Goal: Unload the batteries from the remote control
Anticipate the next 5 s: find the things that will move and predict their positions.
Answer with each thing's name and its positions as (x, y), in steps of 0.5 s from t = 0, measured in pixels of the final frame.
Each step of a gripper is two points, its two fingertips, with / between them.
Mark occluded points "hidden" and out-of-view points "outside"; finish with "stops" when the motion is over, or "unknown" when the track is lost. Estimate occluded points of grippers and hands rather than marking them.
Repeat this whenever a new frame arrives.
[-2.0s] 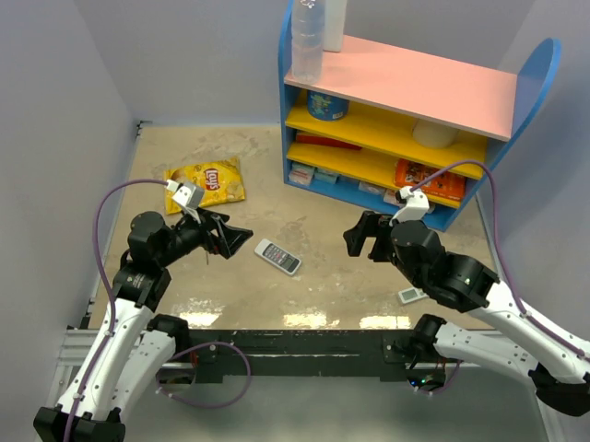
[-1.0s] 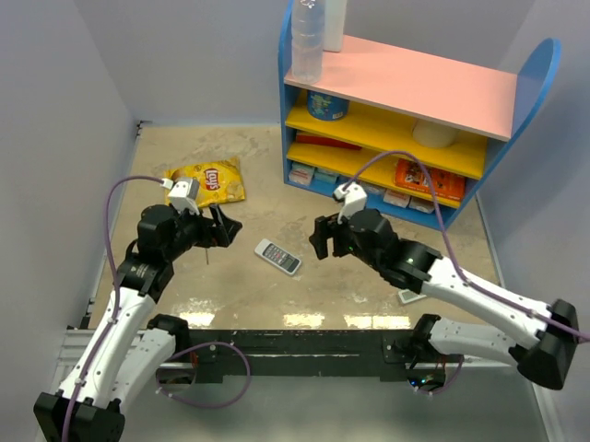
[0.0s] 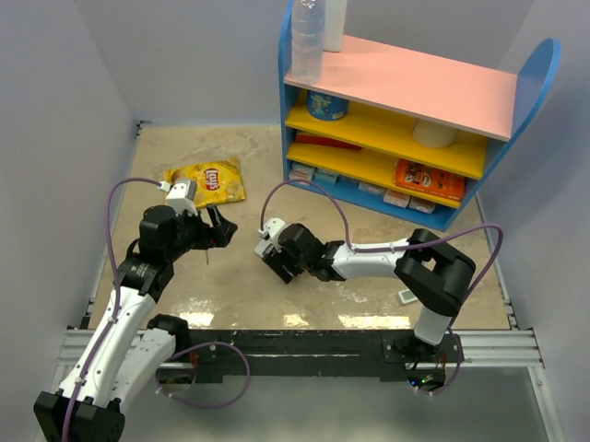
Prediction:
wide white remote control with grey keypad: (277, 257) (275, 256) (267, 246) (269, 248) (269, 246) (268, 244) (267, 243) (276, 233) (286, 241) (285, 252) (287, 253)
robot's left gripper: (209, 225)/(235, 225) (211, 226)/(235, 226) (238, 231)/(254, 229) (254, 243)/(261, 240) (259, 241)/(260, 239) (255, 237)/(257, 234) (252, 242)/(256, 236) (237, 211)/(253, 215) (256, 218)/(266, 232) (262, 226)/(269, 242) (271, 234)/(273, 246)
robot's right gripper: (279, 269)/(294, 250) (277, 267)/(288, 254) (270, 259)/(281, 246) (271, 261)/(282, 247) (270, 262)/(290, 240) (268, 260)/(287, 240) (279, 255)/(282, 251) (291, 246)/(294, 243) (292, 263)/(294, 261) (290, 271)/(291, 269) (292, 272)/(293, 270)

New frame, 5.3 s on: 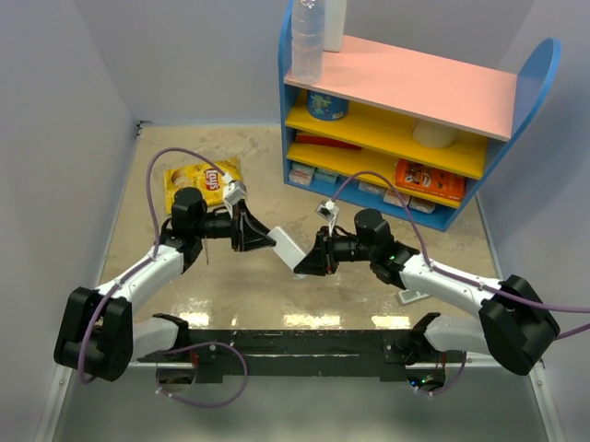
wide white remote control with grey keypad: (289, 251) (291, 254) (292, 256) (292, 257) (293, 257) (296, 256) (299, 252) (300, 251) (301, 253) stops
short white battery cover: (277, 235) (278, 238) (279, 240) (280, 240) (281, 240) (283, 240) (287, 236) stops
robot's left gripper: (274, 235)/(275, 241) (276, 232)/(277, 239) (275, 226)/(279, 242) (277, 233)/(279, 247) (280, 235)/(281, 242) (281, 236)/(281, 240) (280, 233)/(281, 239) (275, 227)/(279, 237) (281, 226)/(284, 243) (289, 233)/(290, 240) (290, 237)/(290, 240)
robot's right gripper: (295, 270)/(296, 268) (297, 271)/(298, 269) (296, 277)/(297, 274) (296, 278)/(297, 276) (298, 275)/(300, 273) (300, 275)/(302, 273) (303, 271)/(304, 269) (307, 268)/(308, 266) (307, 270)/(308, 269) stops

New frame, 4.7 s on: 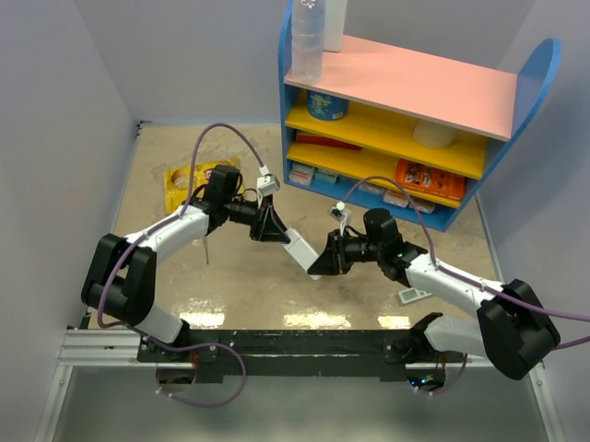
wide white remote control with grey keypad: (303, 253) (304, 255) (312, 253) (315, 256) (317, 257) (327, 258) (336, 258) stops
short white battery cover: (290, 237) (291, 238) (287, 234) (281, 234) (280, 245) stops
robot's left gripper: (289, 235)/(290, 239) (289, 236)/(289, 240) (282, 236)/(282, 236) (274, 229)/(280, 235) (261, 207)/(279, 221) (249, 205)/(271, 217) (229, 208)/(256, 216) (224, 205)/(252, 213) stops
robot's right gripper: (308, 271)/(310, 269) (310, 271)/(312, 270) (316, 268)/(319, 267) (319, 270)/(322, 270) (318, 270)/(321, 270) (327, 264)/(337, 268) (365, 256)/(379, 270) (402, 269)/(414, 285) (405, 273)/(417, 290) stops

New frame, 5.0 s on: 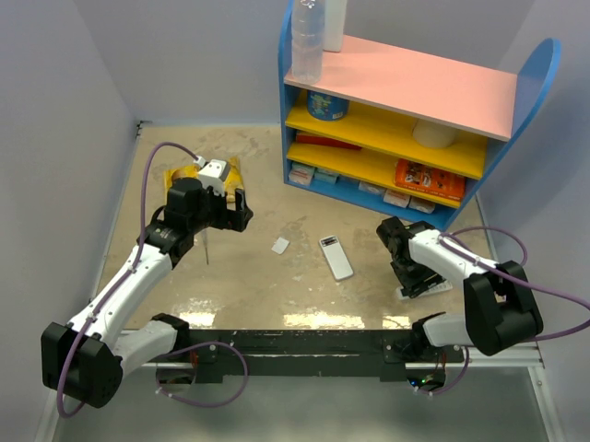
slim white remote control: (424, 288) (423, 288) (421, 271) hidden (354, 242) (323, 250) (305, 256) (302, 260) (302, 262) (303, 267) (304, 269)
long white battery cover: hidden hidden hidden hidden (353, 225) (314, 230) (296, 238) (292, 241) (292, 244) (292, 249) (294, 251)
robot's left gripper: (222, 205)/(251, 213) (221, 206)/(250, 213) (221, 205)/(250, 212) (232, 203)/(257, 212) (256, 208)/(271, 224) (270, 212)/(281, 231) (281, 220)/(289, 244) (285, 224)/(292, 247) (289, 228)/(293, 249) (293, 234)/(294, 248) (293, 237)/(293, 238)
robot's right gripper: (405, 277)/(416, 294) (401, 276)/(411, 294) (403, 275)/(405, 280) (394, 255)/(398, 259) (347, 263)/(351, 264) (320, 279)/(321, 278) (313, 279)/(315, 278) (313, 282)/(314, 280) (312, 285)/(313, 284) (313, 289)/(314, 287) (315, 292)/(316, 290)

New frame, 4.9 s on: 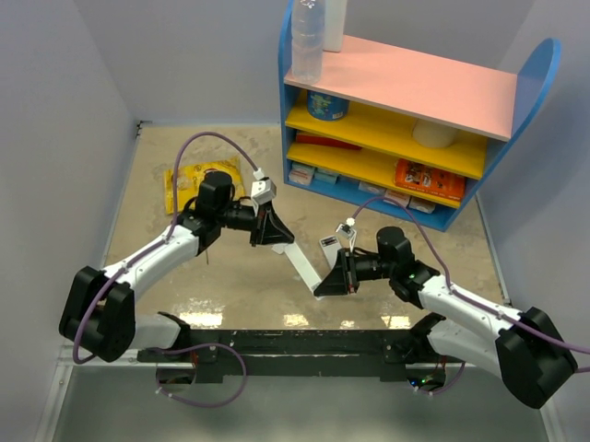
slim white remote control: (303, 269) (306, 269) (306, 269) (306, 270) (307, 271) (304, 265) (303, 260) (302, 257) (304, 259) (306, 261) (307, 264)
long white battery cover: (293, 251) (296, 251) (296, 251) (296, 252) (297, 254) (293, 246) (294, 241) (294, 238) (297, 239) (295, 237) (289, 229)
robot's left gripper: (293, 237)/(293, 239) (291, 227)/(292, 247) (293, 232)/(294, 251) (294, 242)/(294, 246) (294, 232)/(294, 250) (289, 238)/(293, 257) (296, 234)/(298, 250) (300, 242)/(302, 251) (302, 245)/(303, 250) (300, 237)/(302, 245) (294, 232)/(296, 236)
robot's right gripper: (315, 292)/(316, 291) (315, 292)/(316, 290) (315, 292)/(316, 290) (316, 293)/(317, 292) (317, 295)/(318, 294) (314, 287)/(314, 286) (312, 283)/(312, 282) (310, 280)/(311, 279) (313, 284)/(314, 282) stops

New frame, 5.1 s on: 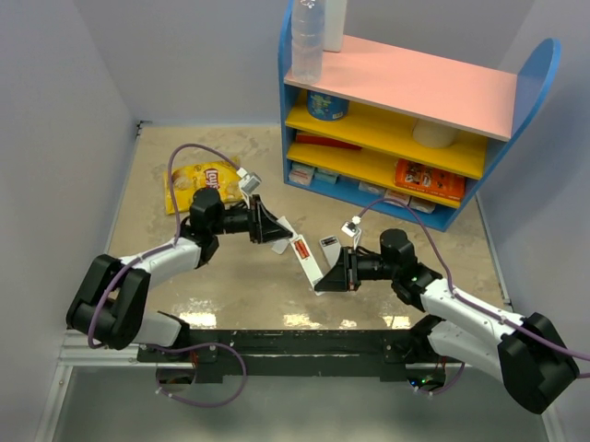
slim white remote control: (308, 264) (310, 263) (313, 262) (310, 265) (313, 267) (313, 269) (312, 271) (312, 271) (310, 271) (307, 274) (309, 279)
long white battery cover: (287, 227) (276, 238) (272, 258) stops
thin clear-handled screwdriver: (206, 245) (206, 245) (206, 245) (206, 245) (206, 245) (208, 244) (211, 243) (216, 241) (229, 242) (238, 248) (242, 250)
robot's left gripper: (290, 229)/(292, 233) (280, 229)/(281, 229) (265, 243)/(274, 244) (238, 223)/(264, 226) (197, 218)/(227, 215) (193, 235)/(213, 232) (209, 229)/(211, 229) (218, 228)/(218, 228) (235, 229)/(236, 229) (242, 230)/(242, 230) (255, 231)/(255, 231)
robot's right gripper: (315, 287)/(316, 287) (315, 284)/(318, 284) (315, 281)/(318, 281) (310, 284)/(314, 285) (311, 284)/(314, 286) (313, 281)/(323, 285) (317, 280)/(328, 283) (316, 278)/(329, 279) (308, 276)/(320, 274) (304, 281)/(307, 281) (309, 278)/(321, 280)

